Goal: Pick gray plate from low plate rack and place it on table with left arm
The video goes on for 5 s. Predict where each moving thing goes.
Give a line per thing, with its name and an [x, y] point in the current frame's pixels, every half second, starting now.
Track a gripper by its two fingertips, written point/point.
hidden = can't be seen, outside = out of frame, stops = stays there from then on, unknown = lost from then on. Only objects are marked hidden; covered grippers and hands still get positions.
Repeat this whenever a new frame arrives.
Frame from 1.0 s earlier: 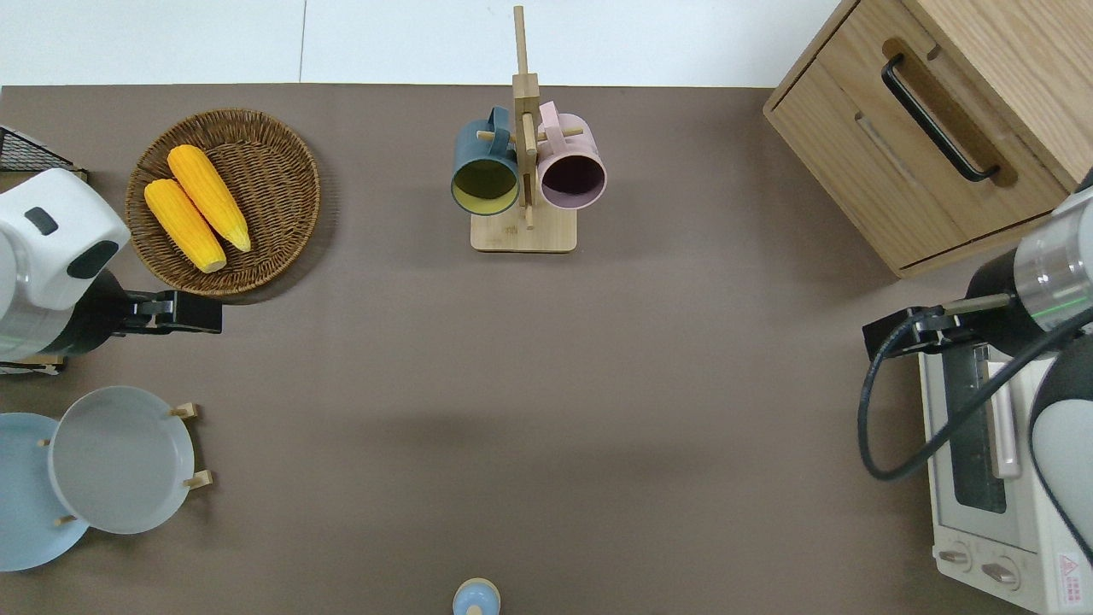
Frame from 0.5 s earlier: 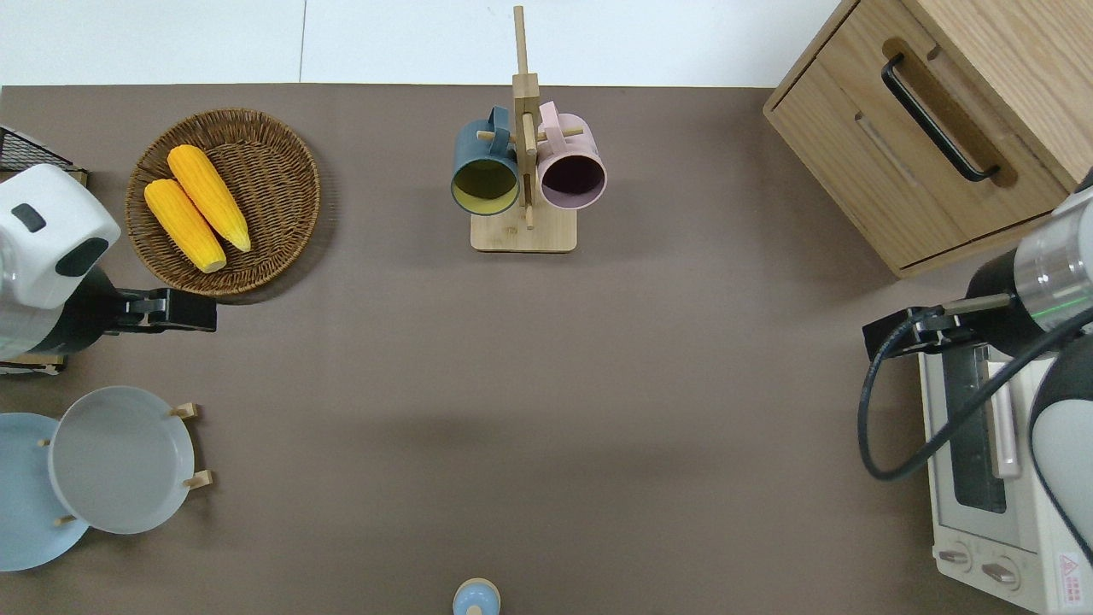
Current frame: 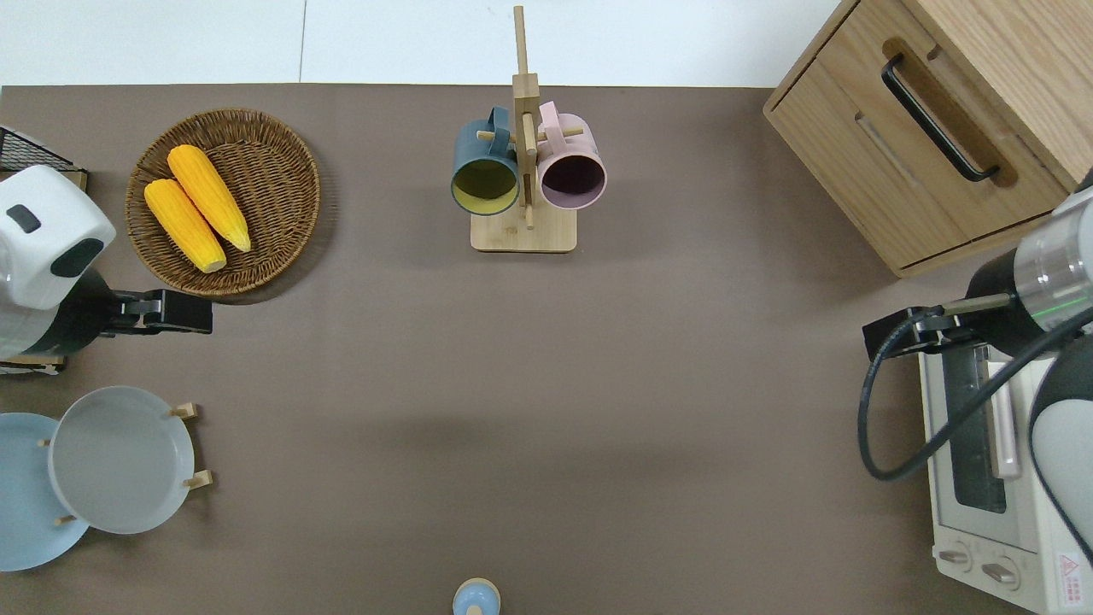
gray plate: [121, 460] [121, 460] [121, 460] [121, 460] [122, 459] [125, 457] [119, 453] [93, 443] [84, 435] [117, 418] [195, 416]
left gripper: [210, 316]/[208, 311] [146, 351]/[141, 356] [92, 421]/[89, 425] [97, 436]/[90, 440] [115, 450]/[104, 454] [99, 454]/[95, 457] [89, 450]/[85, 454] [59, 442]/[55, 445] [44, 436]/[42, 440] [66, 423]/[67, 431] [148, 413]/[149, 422]

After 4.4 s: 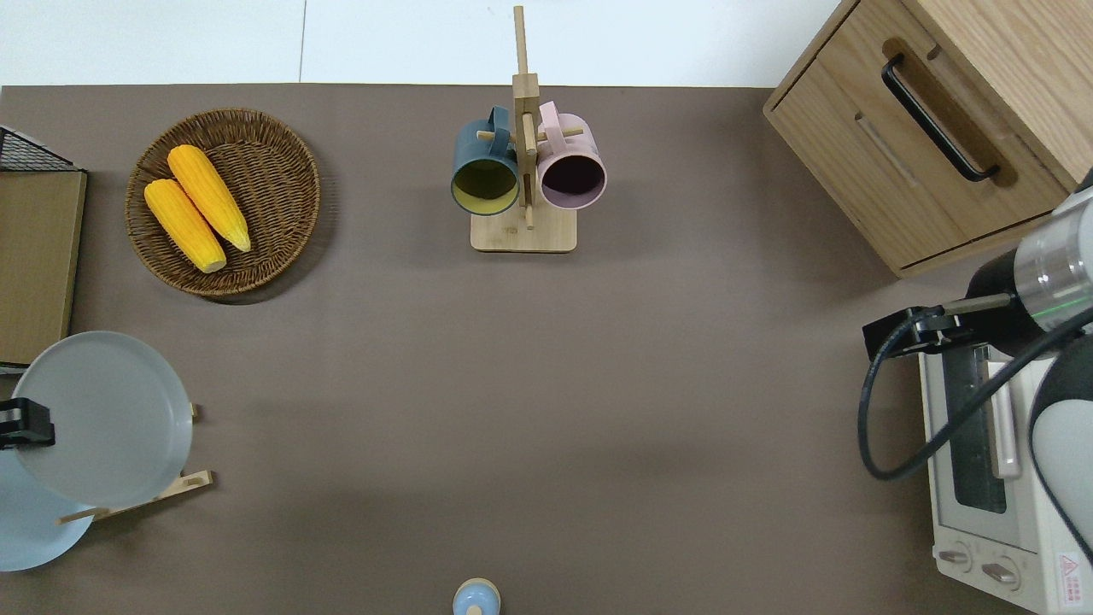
gray plate: [101, 419] [179, 417] [258, 415] [328, 414] [354, 415] [357, 414] stops
left gripper: [50, 425]/[51, 432] [132, 415]/[132, 424] [214, 405]/[213, 415] [288, 396]/[287, 408] [323, 396]/[314, 409] [337, 393]/[299, 413] [327, 383]/[291, 396] [294, 362]/[280, 365] [237, 323]/[232, 324] [188, 310]/[190, 313] [178, 318]/[182, 323]

